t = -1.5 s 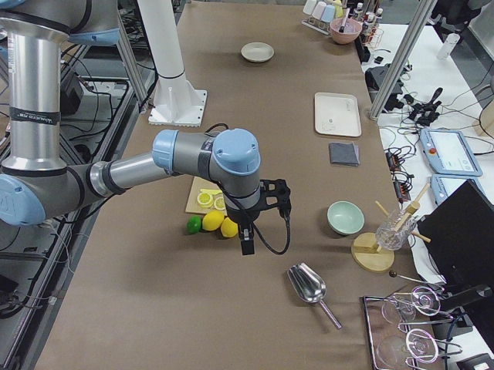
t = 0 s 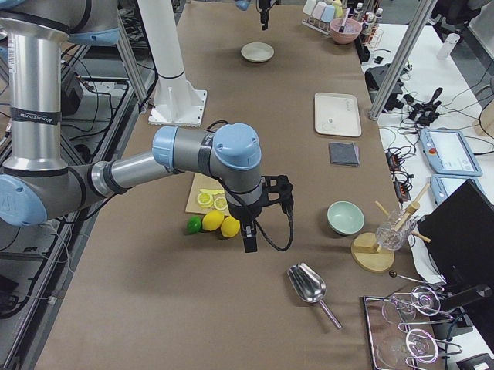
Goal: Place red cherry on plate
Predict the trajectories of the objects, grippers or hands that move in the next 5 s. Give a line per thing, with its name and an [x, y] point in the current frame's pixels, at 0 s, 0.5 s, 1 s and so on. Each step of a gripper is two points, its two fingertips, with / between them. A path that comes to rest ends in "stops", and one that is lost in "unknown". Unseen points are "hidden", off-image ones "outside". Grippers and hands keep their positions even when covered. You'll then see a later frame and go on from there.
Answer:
round cream plate: [257, 52] [257, 52] [257, 52] [257, 52] [257, 52] [256, 52] [262, 45] [270, 38] [281, 39] [275, 61] [269, 82]
robot's left gripper: [264, 29]/[262, 31] [262, 39]/[260, 41] [260, 45]/[258, 47] [260, 46]/[258, 48] [260, 47]/[258, 48] [258, 48]/[258, 48] [259, 46]/[259, 46] [271, 35]/[271, 35] [281, 36]/[281, 36] [280, 60]/[281, 60] [270, 77]/[270, 77]

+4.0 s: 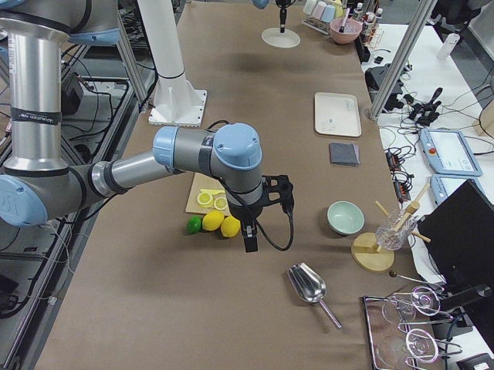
round cream plate: [281, 38] [275, 59] [270, 81] [263, 95] [258, 101] [257, 104] stops
robot's left gripper: [280, 35]/[280, 35] [281, 59]/[281, 59] [271, 76]/[271, 77] [262, 86]/[262, 87] [257, 91]/[257, 92] [257, 94]/[257, 94] [259, 92]/[259, 94] [265, 70]/[265, 74] [270, 27]/[269, 29] [271, 4]/[269, 4] outside/[269, 0]

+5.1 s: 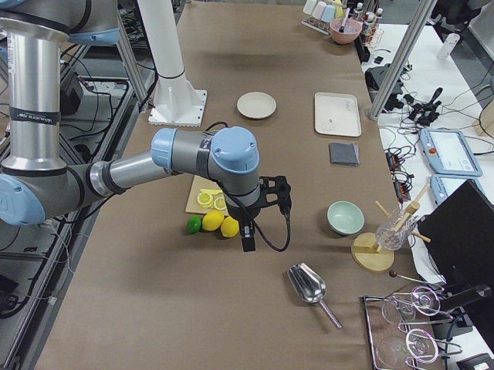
robot's right gripper: [246, 217]/[250, 247] [245, 216]/[249, 246] [243, 218]/[246, 248] [239, 218]/[242, 248] [245, 198]/[248, 225] [244, 161]/[246, 183] [240, 136]/[240, 155] [237, 131]/[235, 147] [237, 144]/[236, 158] [235, 153]/[233, 167] [226, 161]/[225, 174]

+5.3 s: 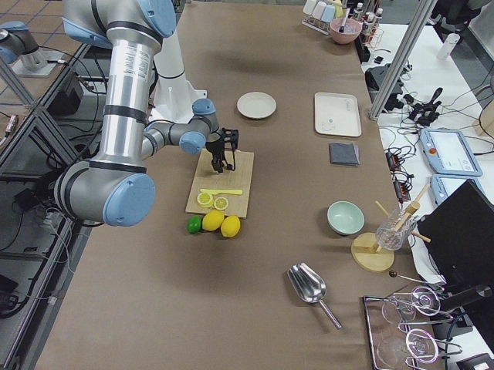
pair of dark red cherries: [225, 166] [225, 165] [224, 164] [231, 147] [237, 130] [243, 108] [250, 86] [252, 73] [249, 72] [252, 80] [257, 91]
robot's right gripper: [223, 161]/[221, 173] [221, 164]/[220, 171] [219, 164]/[219, 167] [223, 148]/[223, 151] [234, 124]/[233, 127] [242, 103]/[242, 105] [251, 79]/[251, 81] [244, 68]/[244, 70] [241, 67]/[241, 69] [251, 77]/[251, 79] [261, 96]/[261, 98]

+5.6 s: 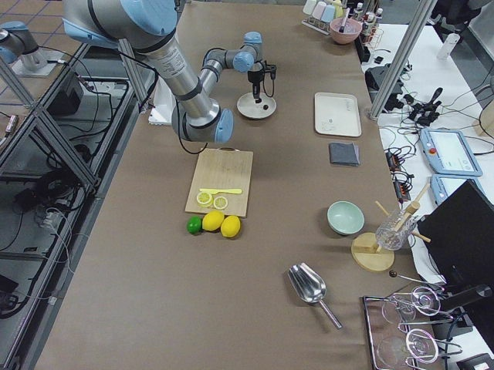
robot's right gripper: [258, 102]/[257, 104] [254, 103]/[254, 106] [253, 95]/[253, 103] [253, 81]/[252, 91] [264, 92]/[264, 104] [274, 126]/[279, 142] [272, 174]/[282, 194] [258, 197]/[270, 222] [254, 186]/[265, 211] [266, 157]/[272, 180] [282, 162]/[290, 185]

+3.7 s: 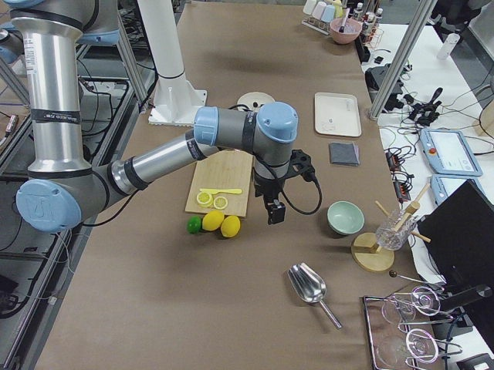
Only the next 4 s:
robot's right gripper: [258, 197]/[271, 222] [254, 174]/[263, 199] [275, 155]/[282, 178] [287, 167]/[296, 190] [298, 183]/[307, 207] [301, 211]/[310, 238] [298, 225]/[305, 253] [297, 229]/[303, 259] [296, 231]/[301, 262]

